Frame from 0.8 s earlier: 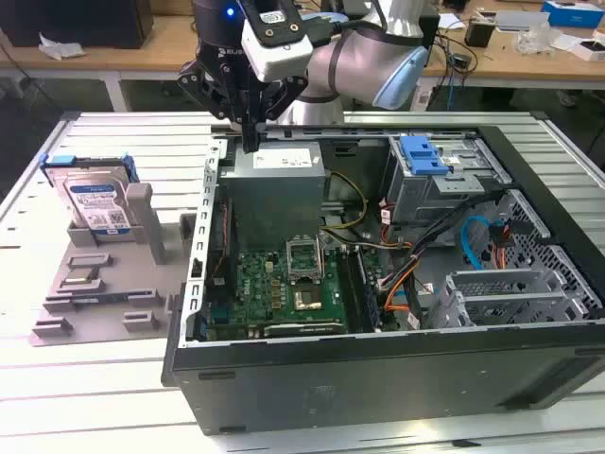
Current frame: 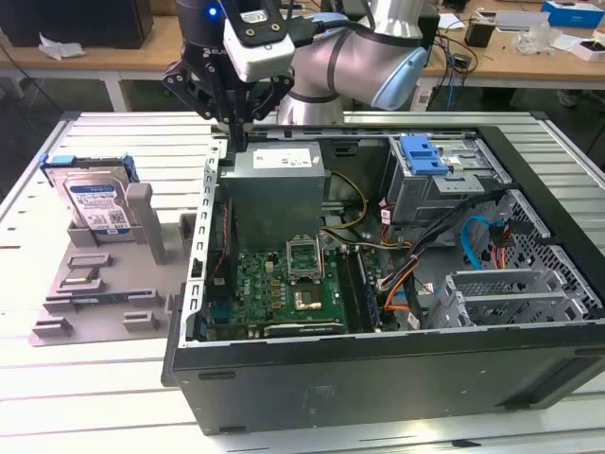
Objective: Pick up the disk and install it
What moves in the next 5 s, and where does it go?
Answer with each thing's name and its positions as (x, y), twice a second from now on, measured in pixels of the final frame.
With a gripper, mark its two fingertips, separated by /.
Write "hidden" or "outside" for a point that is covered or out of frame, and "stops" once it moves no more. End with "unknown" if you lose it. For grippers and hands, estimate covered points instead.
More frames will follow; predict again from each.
gripper: (245, 149)/(244, 149) (234, 149)/(233, 149) (224, 150)/(223, 150) (212, 150)/(211, 150) (203, 150)/(203, 150) (192, 150)/(192, 150) (182, 150)/(182, 150) (173, 150)/(172, 150) (161, 150)/(161, 150) (148, 150)/(148, 150) (134, 151)/(134, 151)

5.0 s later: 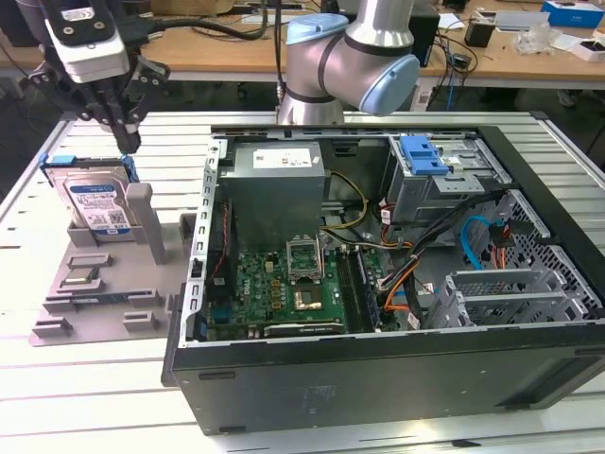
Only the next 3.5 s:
gripper: (134, 151)/(134, 151) (120, 151)/(119, 151) (104, 151)/(103, 151) (85, 151)/(85, 151) (68, 150)/(68, 150) (51, 147)/(50, 147) (41, 143)/(40, 143) (39, 143)/(38, 143)

